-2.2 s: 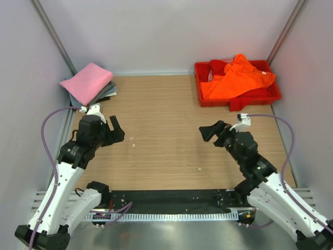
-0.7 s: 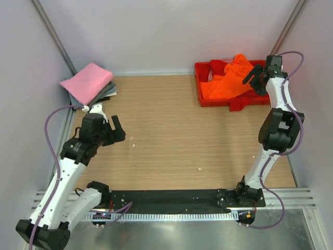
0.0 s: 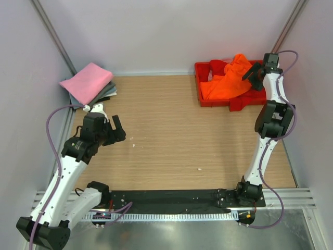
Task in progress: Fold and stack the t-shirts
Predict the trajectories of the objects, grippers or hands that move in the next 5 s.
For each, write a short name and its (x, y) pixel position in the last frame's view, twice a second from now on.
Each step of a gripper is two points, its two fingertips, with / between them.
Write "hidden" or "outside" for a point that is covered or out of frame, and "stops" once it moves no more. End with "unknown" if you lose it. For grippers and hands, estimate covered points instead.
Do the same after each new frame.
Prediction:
orange t-shirt: (235, 80) (231, 80) (217, 74) (190, 98) (176, 138) (176, 138) (176, 138) (176, 138) (175, 135) (168, 128) (148, 127)
robot's left gripper: (109, 137)/(125, 133) (108, 137)/(125, 133) (108, 137)/(124, 132) (106, 137)/(122, 132) (125, 148)/(140, 145) (140, 164)/(155, 163) (122, 139)/(135, 132) (125, 132)/(134, 126) (134, 124)/(134, 124) (127, 83)/(127, 83) (123, 92)/(123, 92)
robot's right gripper: (243, 80)/(252, 88) (247, 83)/(247, 84) (225, 53)/(225, 53) (220, 105)/(233, 115) (213, 129)/(229, 137) (206, 141)/(221, 150) (205, 145)/(222, 153) (204, 145)/(220, 152) (205, 146)/(221, 153) (207, 143)/(223, 151) (202, 138)/(216, 146)

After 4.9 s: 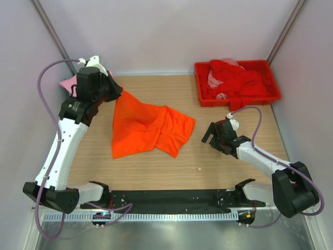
orange t-shirt: (148, 127) (149, 129) (150, 118) (161, 99) (179, 147) (174, 150) (174, 150) (175, 150) (173, 150) (158, 161) (149, 168)
robot's left gripper: (121, 88)/(121, 88) (124, 105)/(124, 105) (125, 93)/(125, 93) (94, 96)/(94, 96) (112, 138)/(112, 138) (113, 139)/(113, 139) (113, 138)/(113, 138) (113, 138)/(113, 138) (103, 129)/(103, 129) (54, 126)/(54, 126) (33, 120)/(33, 120)
robot's right gripper: (203, 139)/(218, 147) (184, 117)/(197, 125) (181, 104)/(182, 104) (223, 90)/(234, 91) (227, 120)/(244, 131) (193, 132)/(207, 136) (181, 124)/(194, 126) (185, 124)/(185, 125) (191, 102)/(192, 102) (295, 128)/(295, 128) (274, 97)/(274, 97)

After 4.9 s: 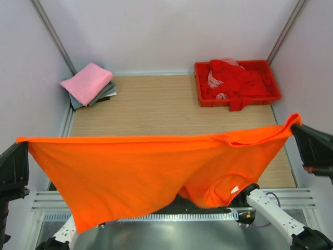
orange t-shirt: (148, 171) (154, 153) (160, 136) (160, 134) (160, 134) (160, 134) (160, 134) (160, 134) (160, 134) (160, 134) (158, 130)
robot's left gripper: (27, 134)/(27, 134) (102, 86)/(102, 86) (97, 91)/(110, 87) (100, 124)/(115, 117) (112, 177)/(127, 165) (110, 179)/(121, 166) (108, 179)/(115, 171) (111, 172)/(112, 171) (114, 168)/(114, 168) (114, 166)/(114, 166) (113, 162)/(113, 162)
robot's right gripper: (291, 116)/(292, 116) (201, 78)/(201, 78) (181, 74)/(195, 73) (198, 95)/(214, 97) (182, 146)/(198, 146) (181, 146)/(197, 145) (184, 144)/(200, 144) (192, 147)/(209, 149) (201, 174)/(214, 179) (201, 180)/(205, 181) (204, 159)/(204, 159)

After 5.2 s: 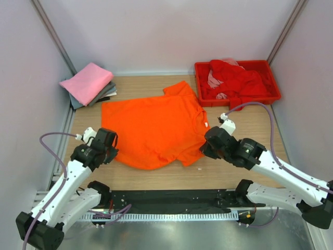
orange t-shirt: (157, 128) (157, 122) (157, 122) (157, 122) (157, 122) (157, 122) (158, 123) (162, 127) (165, 134) (166, 141) (166, 142)
robot's left gripper: (114, 154)/(114, 154) (109, 146)/(109, 146) (106, 142)/(106, 142) (110, 136)/(112, 135) (101, 136)/(113, 126) (104, 158)/(117, 146) (103, 158)/(113, 148) (110, 154)/(110, 154) (115, 154)/(115, 154) (104, 164)/(115, 151) (102, 149)/(117, 141)
robot's right gripper: (202, 148)/(202, 148) (201, 126)/(202, 126) (195, 116)/(195, 116) (190, 111)/(199, 113) (202, 125)/(215, 130) (206, 132)/(217, 137) (214, 141)/(214, 141) (215, 143)/(215, 144) (222, 151)/(223, 152) (218, 156)/(229, 165) (204, 151)/(211, 156)

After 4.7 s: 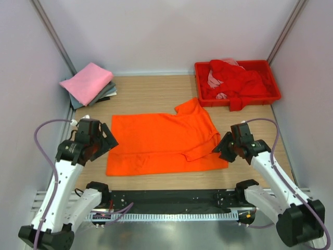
robot's left gripper: (102, 152)/(117, 143) (96, 144)/(113, 137) (96, 143)/(112, 136) (95, 143)/(111, 136) (94, 143)/(111, 135) (94, 143)/(111, 135) (94, 143)/(111, 135) (94, 143)/(110, 135) (94, 142)/(110, 135) (95, 142)/(110, 135) (106, 127)/(118, 120)
robot's right gripper: (213, 151)/(219, 156) (200, 150)/(206, 154) (200, 151)/(205, 155) (198, 153)/(205, 158) (197, 149)/(204, 153) (195, 144)/(200, 147) (184, 109)/(192, 113) (180, 95)/(190, 96) (180, 101)/(191, 103) (184, 102)/(185, 102) (180, 104)/(180, 104)

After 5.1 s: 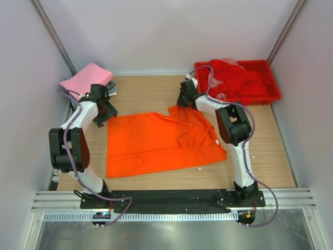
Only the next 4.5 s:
orange t-shirt: (164, 141) (164, 142) (164, 142) (164, 142) (164, 142) (164, 144) (164, 149) (165, 152) (166, 152) (162, 150)
robot's left gripper: (105, 125)/(114, 117) (103, 118)/(111, 111) (109, 121)/(116, 116) (112, 119)/(112, 119) (112, 117)/(112, 117) (111, 123)/(111, 123) (108, 131)/(108, 131) (107, 139)/(107, 139) (101, 145)/(111, 137) (112, 149)/(121, 144)
robot's right gripper: (178, 104)/(179, 104) (176, 104)/(177, 104) (177, 104)/(177, 104) (176, 104)/(176, 104) (182, 110)/(182, 110) (186, 113)/(187, 113) (197, 121)/(198, 121) (200, 133)/(201, 133) (209, 143)/(221, 148) (197, 146)/(208, 151)

